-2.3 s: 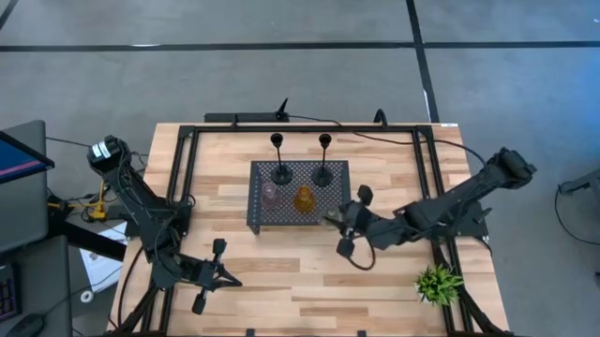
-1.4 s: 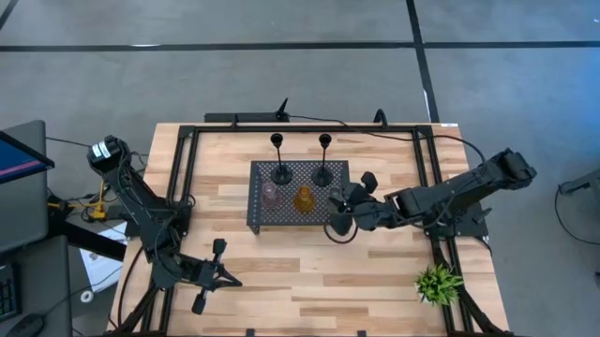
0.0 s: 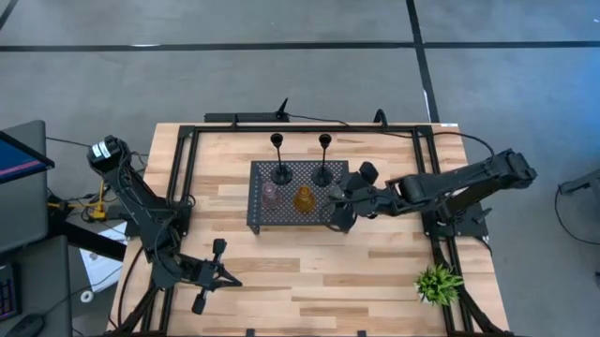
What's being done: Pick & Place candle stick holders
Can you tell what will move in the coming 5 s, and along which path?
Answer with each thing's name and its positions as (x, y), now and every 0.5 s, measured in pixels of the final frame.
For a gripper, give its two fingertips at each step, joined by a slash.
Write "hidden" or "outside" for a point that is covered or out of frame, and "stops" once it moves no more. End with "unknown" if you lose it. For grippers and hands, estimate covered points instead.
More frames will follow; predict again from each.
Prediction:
robot's left gripper: (241, 284)/(241, 284) (241, 284)/(241, 284) (242, 283)/(242, 284) (242, 283)/(242, 284) (242, 283)/(242, 284) (242, 281)/(241, 282) (242, 282)/(242, 282) (242, 282)/(242, 282) (242, 282)/(242, 282) (242, 282)/(242, 282) (255, 262)/(255, 263)
robot's right gripper: (328, 196)/(336, 183) (335, 196)/(339, 187) (351, 209)/(351, 208) (370, 249)/(370, 249) (358, 241)/(358, 241) (373, 210)/(373, 210) (392, 198)/(392, 198) (397, 202)/(397, 202) (384, 211)/(384, 211) (379, 214)/(379, 214) (378, 215)/(378, 215)

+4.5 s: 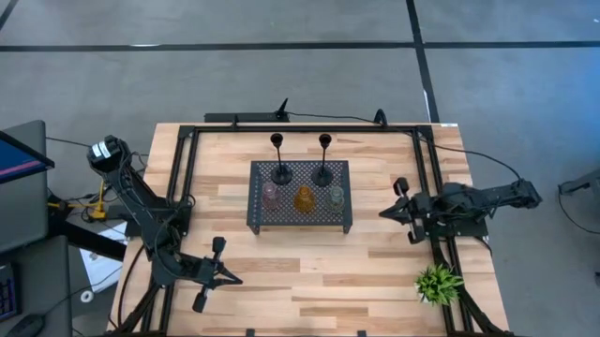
robot's left gripper: (242, 282)/(242, 282) (255, 262)/(255, 263) (258, 224)/(258, 224) (250, 200)/(250, 200) (228, 201)/(228, 201) (231, 211)/(231, 211) (239, 227)/(239, 227) stops

